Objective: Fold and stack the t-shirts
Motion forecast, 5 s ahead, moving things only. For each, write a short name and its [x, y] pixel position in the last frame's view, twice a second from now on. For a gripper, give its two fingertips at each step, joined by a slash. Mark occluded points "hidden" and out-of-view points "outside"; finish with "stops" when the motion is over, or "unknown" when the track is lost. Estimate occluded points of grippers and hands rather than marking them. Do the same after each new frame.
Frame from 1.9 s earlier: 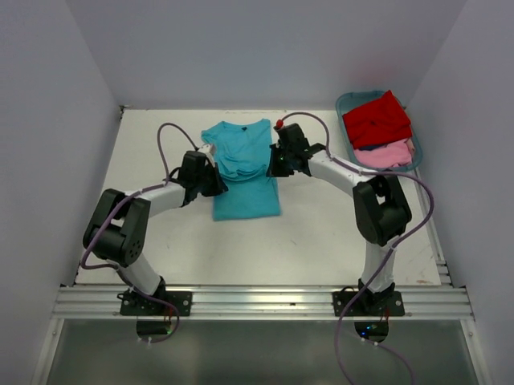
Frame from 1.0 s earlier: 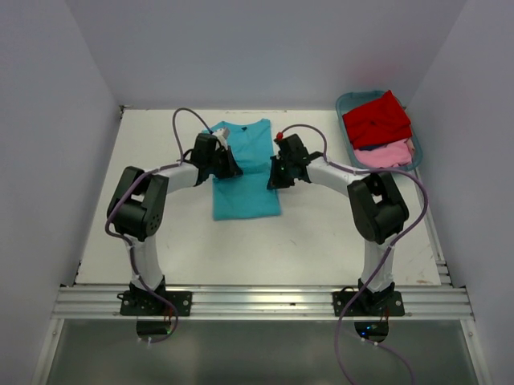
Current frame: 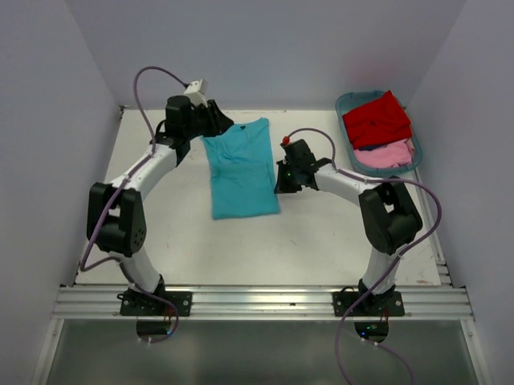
teal t-shirt: [242, 168] [242, 168] [242, 169] [242, 171] [245, 188] [243, 208] [245, 202] [242, 197] [243, 187] [241, 173] [245, 167]
robot's left gripper: [225, 123]/[233, 123] [205, 217]/[220, 213] [210, 214]/[223, 211] [220, 213]/[223, 212] [221, 233]/[221, 233] [220, 242]/[220, 242] [213, 217]/[214, 217] [208, 185]/[208, 185] [215, 171]/[215, 171] [208, 151]/[221, 146] [200, 129]/[219, 124]
robot's right gripper: [276, 191]/[276, 191] [276, 203]/[289, 204] [273, 207]/[283, 208] [277, 210]/[277, 210] [279, 227]/[279, 227] [284, 237]/[284, 237] [283, 207]/[283, 207] [271, 169]/[271, 169] [267, 159]/[267, 159] [273, 146]/[275, 146] [274, 150]/[282, 150]

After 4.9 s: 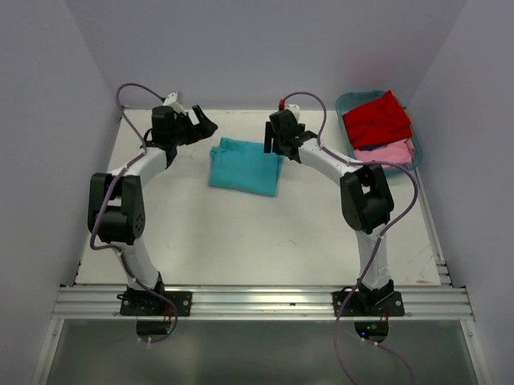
teal t-shirt: [245, 167] [245, 167] [243, 176] [241, 185] [241, 188] [242, 188] [246, 187] [248, 187] [257, 184] [254, 182] [217, 162]
robot's left gripper: [196, 133]/[216, 126] [230, 149]/[233, 148] [235, 165]/[237, 163] [233, 192]/[235, 192] [227, 203]/[229, 202] [216, 208]/[220, 206] [223, 226]/[242, 216] [222, 226]/[237, 209] [245, 199]/[255, 182] [247, 192]/[247, 191] [203, 171]/[204, 171]
robot's right gripper: [271, 147]/[291, 148] [250, 154]/[250, 154] [246, 175]/[246, 175] [252, 185]/[252, 185] [254, 188]/[254, 188] [254, 188]/[254, 188] [258, 188]/[258, 188] [261, 189]/[261, 189] [263, 189]/[263, 189] [259, 188]/[270, 189] [271, 161]/[288, 158]

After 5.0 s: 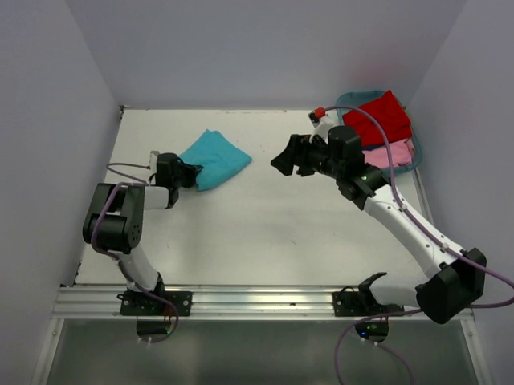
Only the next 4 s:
teal t-shirt: [214, 160] [161, 133] [156, 128] [141, 132] [135, 128] stops
robot's left gripper: [200, 168]/[200, 167] [152, 147]/[152, 146] [146, 141]/[146, 140] [133, 148]/[133, 148] [129, 139]/[129, 138] [138, 145]/[134, 133] [140, 141]/[135, 120] [148, 144]/[148, 144] [148, 152]/[149, 137]
robot's right gripper: [272, 162]/[290, 159] [288, 178]/[307, 176] [290, 184]/[309, 182] [289, 184]/[308, 183] [289, 185]/[307, 183] [291, 190]/[309, 188] [287, 194]/[305, 192] [292, 195]/[305, 193] [290, 195]/[312, 192]

